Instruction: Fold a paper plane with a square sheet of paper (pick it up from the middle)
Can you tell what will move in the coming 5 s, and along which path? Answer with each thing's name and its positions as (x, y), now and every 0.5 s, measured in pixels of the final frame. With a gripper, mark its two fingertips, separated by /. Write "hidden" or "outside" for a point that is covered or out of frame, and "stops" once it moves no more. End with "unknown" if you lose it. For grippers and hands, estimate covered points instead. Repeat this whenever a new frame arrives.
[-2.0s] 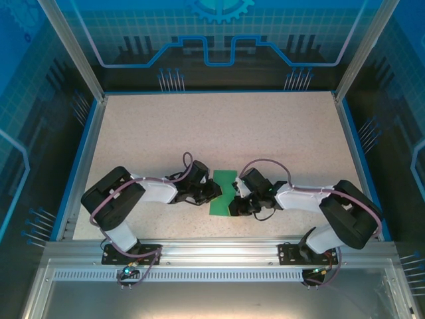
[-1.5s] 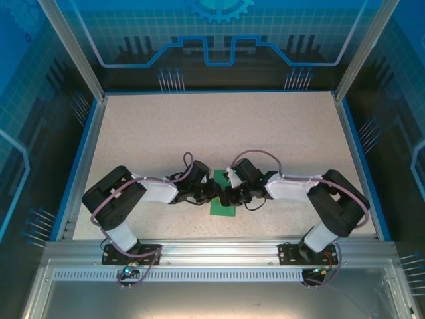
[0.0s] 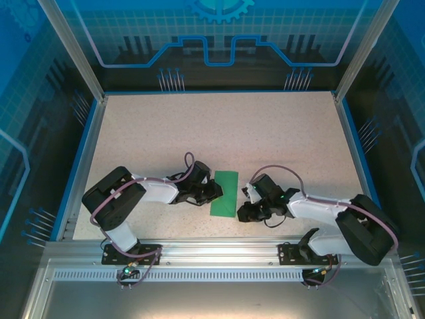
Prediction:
green sheet of paper: (224, 193) (224, 193) (224, 193) (224, 193) (224, 193) (224, 193) (224, 193) (225, 191) (238, 182) (243, 179) (233, 187)
robot's left gripper: (219, 196)/(222, 195) (217, 195)/(221, 193) (217, 194)/(221, 192) (217, 196)/(221, 194) (217, 196)/(220, 195) (217, 196)/(220, 195) (217, 196)/(220, 195) (216, 190)/(220, 189) (192, 182)/(198, 179) (173, 185)/(180, 181) (182, 189)/(192, 184)
robot's right gripper: (238, 218)/(241, 218) (232, 200)/(241, 201) (231, 202)/(240, 203) (230, 201)/(239, 202) (230, 201)/(238, 202) (229, 199)/(236, 201) (229, 200)/(234, 201) (231, 200)/(232, 200) (256, 175)/(256, 175) (236, 191)/(239, 189) (235, 183)/(245, 182)

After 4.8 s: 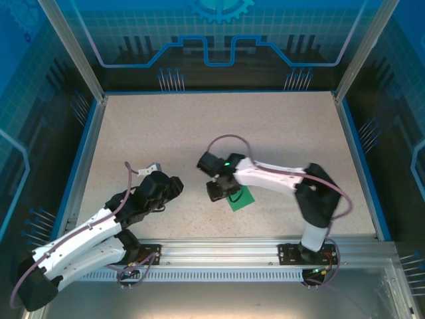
robot's left gripper: (171, 187)/(179, 183) (203, 194)/(214, 189) (215, 193)/(226, 188) (217, 190)/(228, 184) (223, 185)/(233, 180) (225, 181)/(236, 176) (229, 182)/(237, 179) (231, 186)/(238, 184) (231, 186)/(238, 184) (228, 190)/(237, 188) (235, 199)/(248, 206)
robot's right gripper: (216, 196)/(225, 193) (244, 182)/(254, 183) (235, 181)/(245, 182) (239, 190)/(248, 192) (241, 191)/(250, 192) (246, 187)/(256, 189) (246, 186)/(255, 188) (245, 187)/(254, 189) (246, 187)/(253, 189) (247, 186)/(252, 188) (246, 184)/(249, 185)

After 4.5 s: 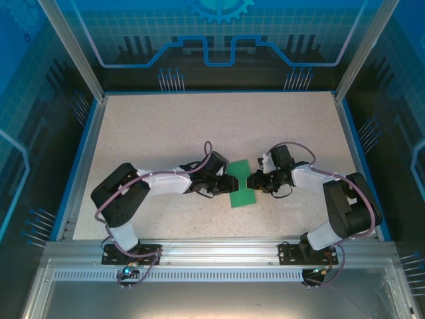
robot's left gripper: (228, 190)/(237, 188) (235, 199)/(248, 206) (238, 198)/(251, 209) (238, 197)/(252, 208) (239, 198)/(246, 203) (236, 196)/(249, 206) (236, 195)/(251, 208) (237, 195)/(247, 203) (237, 197)/(239, 199) (238, 196)/(245, 201) (240, 198)/(250, 206)

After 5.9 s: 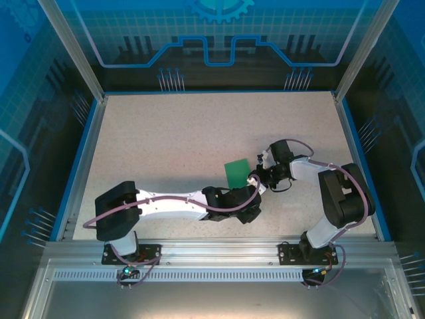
robot's left gripper: (244, 199)/(255, 210) (242, 201)/(253, 212) (234, 198)/(247, 211) (240, 197)/(253, 209) (243, 196)/(247, 200) (240, 196)/(252, 208) (241, 192)/(252, 202) (242, 194)/(243, 194) (239, 196)/(239, 196) (236, 193)/(236, 193) (233, 190)/(234, 190)
robot's right gripper: (247, 183)/(249, 184) (247, 184)/(249, 184) (247, 183)/(249, 183) (247, 182)/(248, 183) (247, 182)/(248, 182) (247, 182)/(248, 182) (246, 182)/(248, 183) (246, 181)/(248, 182) (245, 180)/(252, 183) (244, 176)/(249, 177) (239, 173)/(242, 174)

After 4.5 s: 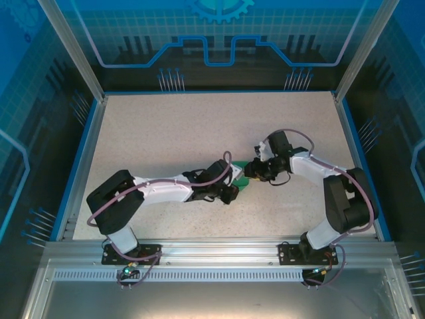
robot's left gripper: (236, 193)/(236, 193) (233, 190)/(234, 190) (231, 188)/(231, 188) (231, 188)/(232, 188) (232, 191)/(232, 191) (231, 191)/(231, 192) (230, 191)/(230, 191) stops

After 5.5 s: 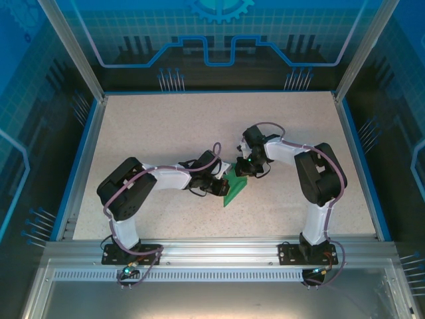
robot's right gripper: (238, 176)/(241, 176) (243, 173)/(246, 173) (232, 205)/(236, 202) (235, 207)/(240, 204) (235, 201)/(241, 198) (237, 194)/(243, 191) (241, 190)/(246, 188) (237, 187)/(241, 187) (237, 188)/(240, 188) (237, 188)/(240, 188) (234, 190)/(237, 190)

